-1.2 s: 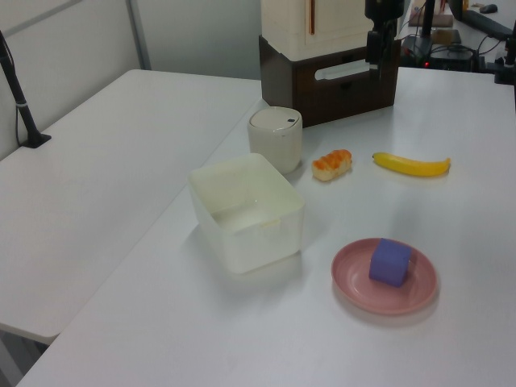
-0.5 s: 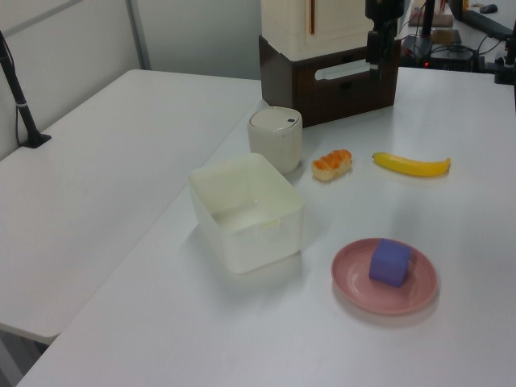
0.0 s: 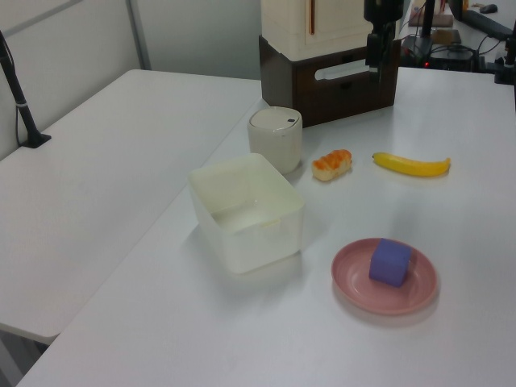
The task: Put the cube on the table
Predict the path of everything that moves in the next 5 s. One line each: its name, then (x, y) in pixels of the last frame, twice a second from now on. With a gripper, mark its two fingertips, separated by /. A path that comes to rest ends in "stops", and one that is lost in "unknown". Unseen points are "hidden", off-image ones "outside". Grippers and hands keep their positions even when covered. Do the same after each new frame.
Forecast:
purple cube: (390, 263) (390, 263) (390, 263) (390, 263) (390, 263) (388, 262) (383, 259) (374, 251) (363, 217) (360, 184) (365, 181)
gripper: (385, 65)/(375, 82) (378, 84)/(373, 103) (381, 127)/(385, 149) (380, 179)/(393, 205) (386, 214)/(411, 239) (382, 236)/(413, 263) (379, 244)/(401, 264) (373, 235)/(392, 252) (365, 204)/(379, 220) (361, 162)/(370, 179) (360, 125)/(366, 148)

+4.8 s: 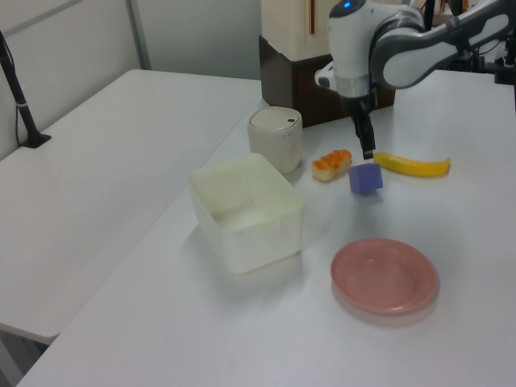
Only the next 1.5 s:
gripper: (362, 138)/(370, 161) (359, 105)/(359, 126) (376, 73)/(364, 88) (382, 73)/(370, 88)

